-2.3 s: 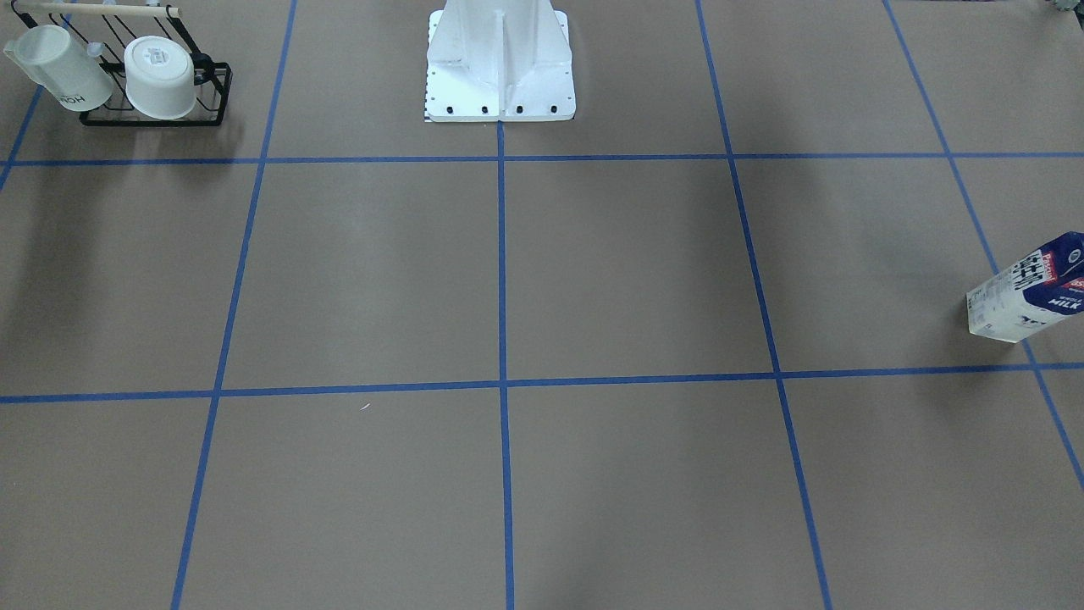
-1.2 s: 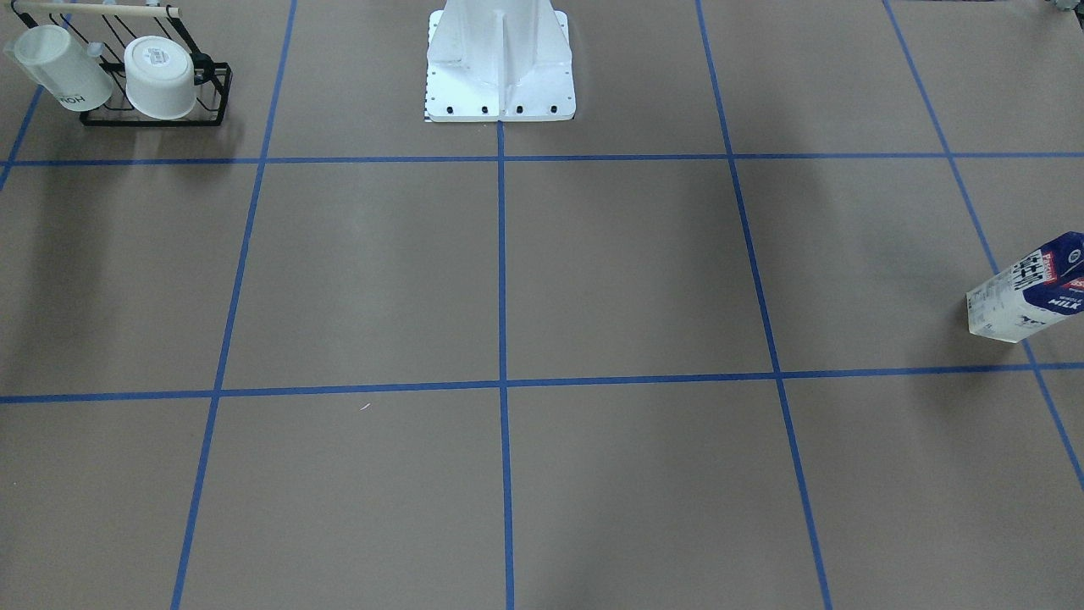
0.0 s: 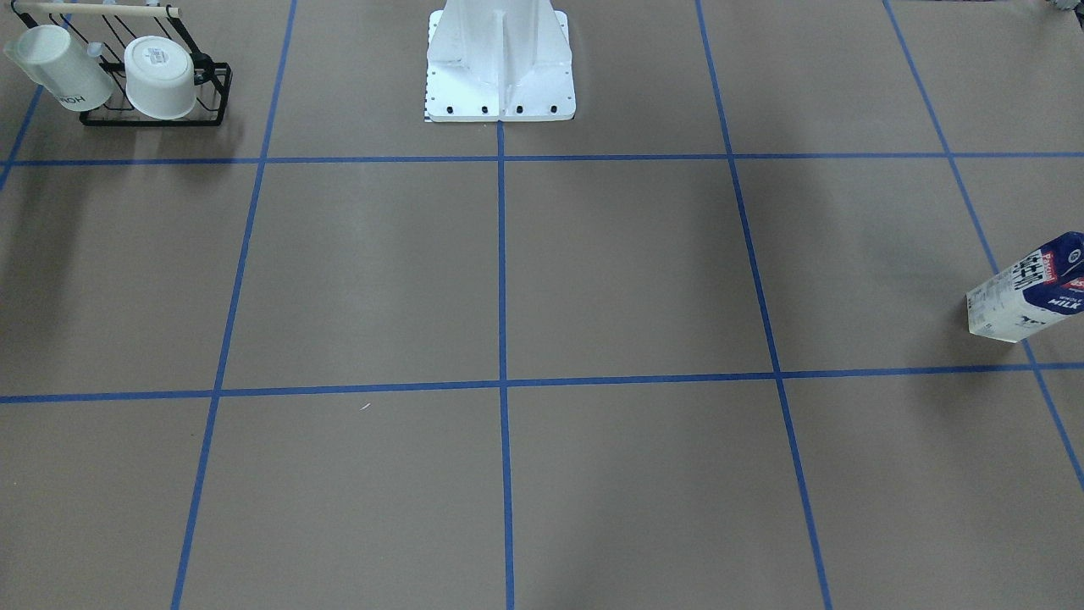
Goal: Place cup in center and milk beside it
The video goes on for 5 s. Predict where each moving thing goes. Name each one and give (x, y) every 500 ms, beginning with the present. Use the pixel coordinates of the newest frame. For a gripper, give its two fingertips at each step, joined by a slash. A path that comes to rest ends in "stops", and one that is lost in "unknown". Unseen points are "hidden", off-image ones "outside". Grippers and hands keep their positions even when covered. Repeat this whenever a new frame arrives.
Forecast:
white mug: hidden hidden hidden hidden hidden (34, 366) (226, 345) (388, 297) (454, 268) (481, 261) (505, 254)
robot's right gripper: outside outside outside outside outside outside (260, 327)/(256, 327) (441, 270)/(438, 270) (522, 249)/(519, 249) (528, 243)/(524, 243) (554, 247)/(501, 247)

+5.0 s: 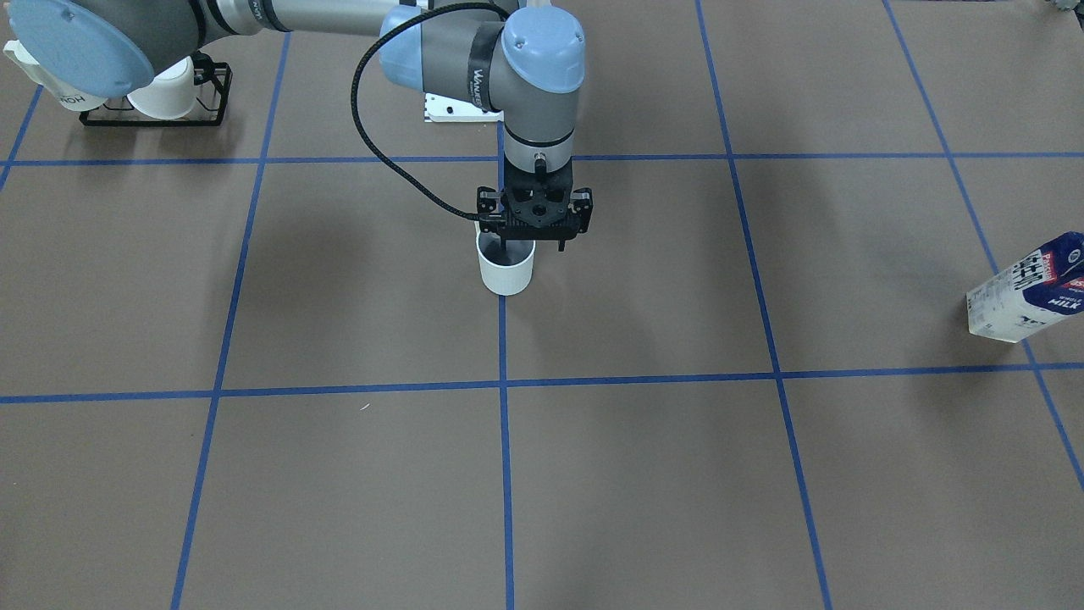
robot's left gripper: outside outside outside outside outside outside outside outside outside outside/(1064, 255) outside/(1047, 264)
robot's right gripper: (553, 245)/(503, 245) (483, 299)/(407, 303) (210, 347)/(121, 367) outside outside outside outside outside stops

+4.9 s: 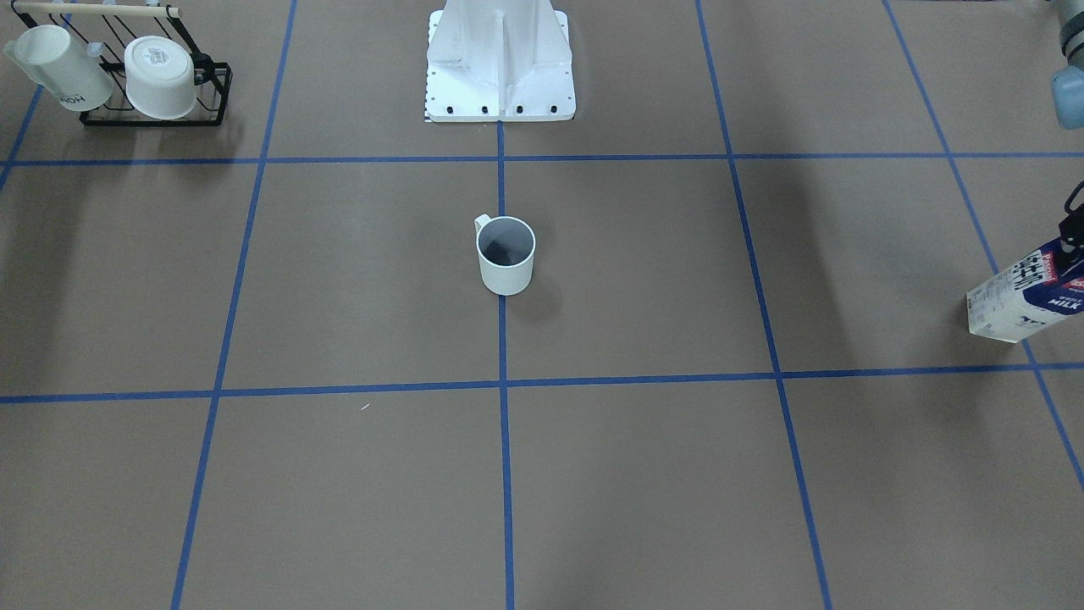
blue and white milk carton: (1032, 288) (1033, 288) (1025, 282) (952, 271) (824, 259) (700, 247) (645, 243) (589, 240) stops
robot's left gripper: outside/(1049, 263) outside/(1043, 271) (1075, 280)/(1039, 268) (1055, 247)/(1019, 237) (901, 234)/(869, 229) (706, 226)/(672, 226) (616, 223)/(582, 224) (606, 224)/(571, 225) (615, 224)/(557, 223) (676, 225)/(605, 215) (854, 260)/(779, 240)

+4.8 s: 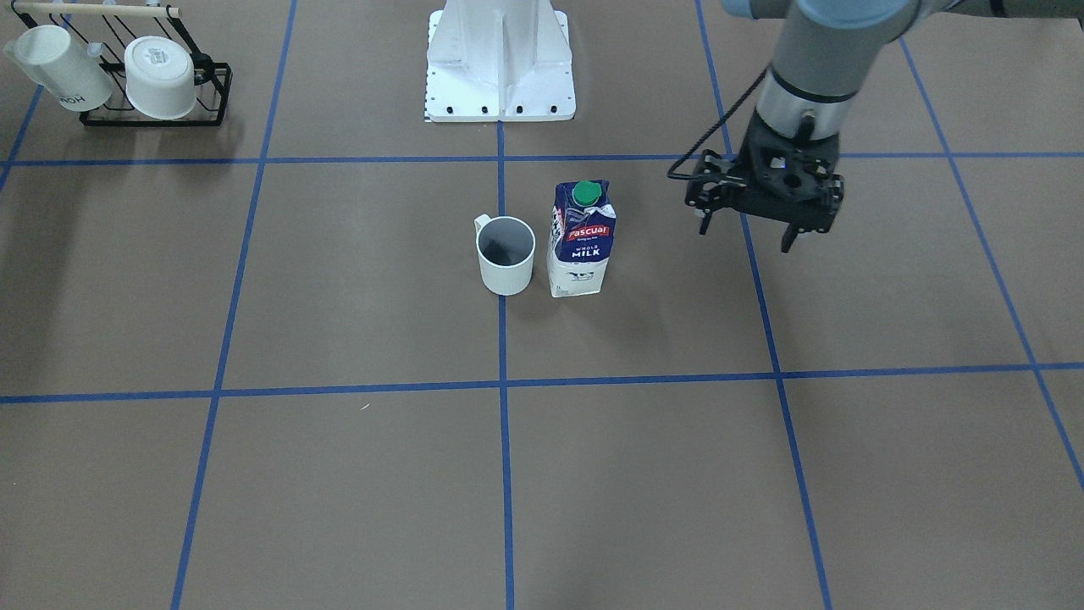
robot's left gripper: (770, 247)/(697, 231) (995, 257)/(917, 239) outside/(1073, 234) outside/(1058, 209) outside/(1058, 208) outside/(1061, 200) stops

